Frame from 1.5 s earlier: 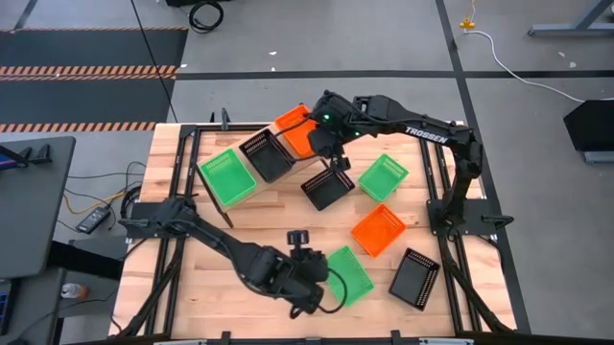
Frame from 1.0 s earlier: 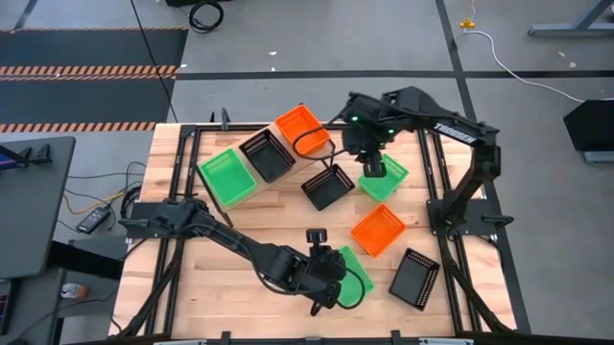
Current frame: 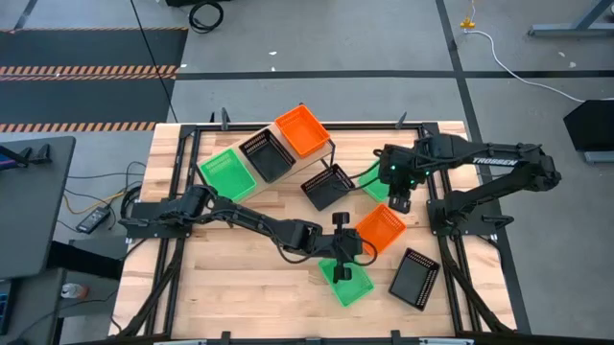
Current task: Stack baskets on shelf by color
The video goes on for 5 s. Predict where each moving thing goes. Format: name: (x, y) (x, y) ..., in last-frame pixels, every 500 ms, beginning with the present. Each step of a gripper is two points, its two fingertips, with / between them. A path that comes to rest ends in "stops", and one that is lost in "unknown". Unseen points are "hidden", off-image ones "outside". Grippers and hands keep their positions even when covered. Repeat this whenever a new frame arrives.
green plastic basket: (383, 177) (383, 177) (383, 177) (383, 176) (384, 162) (342, 155) (296, 153) (280, 162) (274, 177) (292, 217) (316, 270)
robot's left gripper: (361, 241)/(362, 249) (368, 267)/(367, 276) (356, 293)/(355, 303) (353, 300)/(351, 310) (353, 290)/(351, 300) (359, 288)/(358, 298) (349, 297)/(349, 307) (294, 283)/(297, 293) (245, 254)/(250, 262) (249, 249)/(251, 258) (262, 255)/(261, 265)
robot's right gripper: (388, 197)/(389, 189) (379, 194)/(383, 187) (369, 193)/(373, 186) (370, 196)/(373, 191) (386, 184)/(386, 184) (353, 168)/(353, 167) (306, 179)/(306, 179) (296, 187)/(296, 187) (283, 194)/(283, 194) (321, 231)/(321, 231) (348, 281)/(348, 281)

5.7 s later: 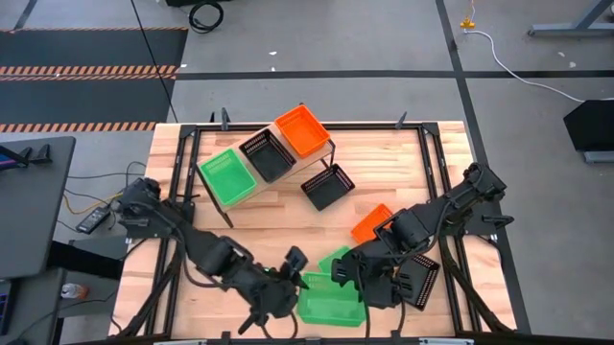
green plastic basket: (331, 299) (329, 304) (319, 289) (304, 261) (280, 225) (248, 188) (243, 176) (239, 166) (235, 168) (228, 176) (226, 177)
robot's left gripper: (308, 291)/(300, 301) (308, 309)/(306, 312) (302, 302)/(302, 302) (289, 282)/(289, 282) (281, 250)/(281, 250) (256, 214)/(256, 214) (260, 183)/(260, 183) (260, 181)/(260, 181) (250, 181)/(250, 182) (236, 188)/(236, 189) (235, 188)/(237, 191)
robot's right gripper: (362, 304)/(362, 303) (359, 302)/(356, 301) (349, 290)/(336, 282) (336, 255)/(321, 240) (345, 213)/(338, 194) (359, 209)/(353, 192) (379, 213)/(375, 197) (390, 212)/(389, 195) (398, 217)/(398, 200) (393, 219)/(393, 203) (391, 219)/(391, 203)

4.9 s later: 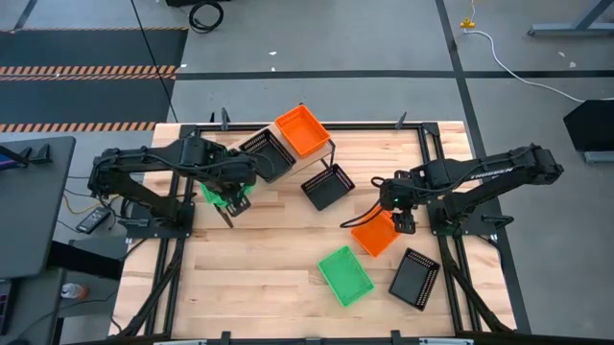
orange plastic basket: (378, 230) (378, 230) (378, 230) (378, 230) (378, 230) (378, 226) (376, 215) (373, 209) (361, 177) (346, 139) (313, 109)
robot's left gripper: (235, 189)/(236, 191) (237, 180)/(244, 189) (283, 189)/(287, 200) (303, 234)/(304, 244) (309, 227)/(311, 237) (311, 231)/(312, 241) (311, 232)/(312, 242) (309, 238)/(310, 248) (308, 239)/(309, 250) (305, 253)/(305, 263) (297, 264)/(297, 275)
robot's right gripper: (391, 219)/(391, 203) (391, 219)/(391, 202) (380, 220)/(380, 204) (380, 238)/(383, 222) (371, 252)/(376, 238) (366, 251)/(372, 238) (365, 245)/(371, 233) (369, 234)/(370, 228) (373, 215)/(373, 214) (347, 167)/(347, 166) (321, 138)/(321, 137)

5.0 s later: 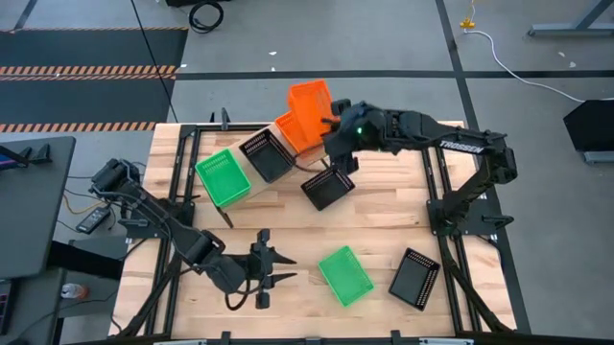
orange plastic basket: (313, 109) (308, 117) (306, 122) (305, 127) stops
black plastic basket: (327, 187) (327, 187) (327, 187) (327, 187) (327, 187) (327, 187) (327, 187) (327, 187) (327, 187) (333, 187) (342, 187)
robot's left gripper: (297, 264)/(297, 275) (298, 261)/(300, 271) (301, 257)/(303, 268) (301, 254)/(303, 264) (300, 253)/(303, 263) (300, 252)/(303, 262) (304, 241)/(307, 251) (302, 242)/(305, 253) (296, 240)/(299, 251) stops
robot's right gripper: (321, 138)/(321, 137) (319, 141)/(319, 140) (315, 145)/(314, 144) (316, 144)/(315, 142) (318, 143)/(317, 136) (315, 154)/(313, 146) (328, 182)/(327, 174) (323, 197)/(325, 189) (327, 204)/(329, 195) (338, 208)/(339, 197) (357, 205)/(356, 198)

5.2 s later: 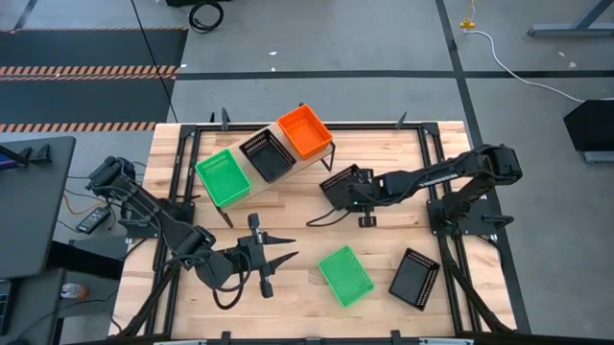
black plastic basket: (345, 187) (345, 187) (344, 187) (344, 187) (344, 187) (342, 188) (340, 189) (344, 179) (324, 162) (285, 144) (283, 140)
robot's left gripper: (296, 240)/(299, 252) (303, 232)/(305, 242) (320, 202)/(322, 214) (324, 187)/(321, 202) (331, 190)/(325, 203) (329, 196)/(324, 205) (328, 206)/(327, 207) (344, 213)/(344, 214) (333, 174)/(333, 174) (299, 166)/(299, 167) (298, 163)/(298, 164)
robot's right gripper: (355, 202)/(355, 196) (350, 206)/(350, 199) (369, 237)/(368, 229) (376, 248)/(374, 241) (382, 256)/(380, 249) (384, 256)/(382, 248) (384, 256)/(382, 249) (382, 259)/(381, 251) (379, 258)/(377, 250) (361, 226)/(361, 219) (363, 223)/(363, 216)

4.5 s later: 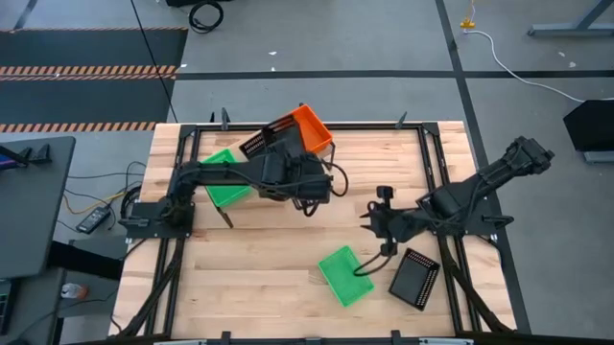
black plastic basket: (285, 144) (283, 140) (275, 134) (269, 136) (253, 142) (256, 146) (259, 151) (261, 155) stops
robot's left gripper: (299, 166)/(299, 167) (298, 163)/(298, 164) (289, 156)/(289, 157) (287, 151)/(287, 152) (256, 155)/(256, 156) (267, 157)/(267, 158) (275, 160)/(276, 162) (272, 158)/(277, 164) (293, 179)/(297, 186) (311, 224)/(314, 233) (313, 253)/(315, 261)
robot's right gripper: (361, 226)/(361, 219) (363, 223)/(363, 216) (365, 223)/(365, 215) (368, 225)/(368, 218) (369, 225)/(369, 217) (364, 218)/(365, 211) (364, 220)/(365, 213) (365, 221)/(365, 213) (366, 228)/(365, 220) (365, 266)/(362, 258) (373, 297)/(367, 286)

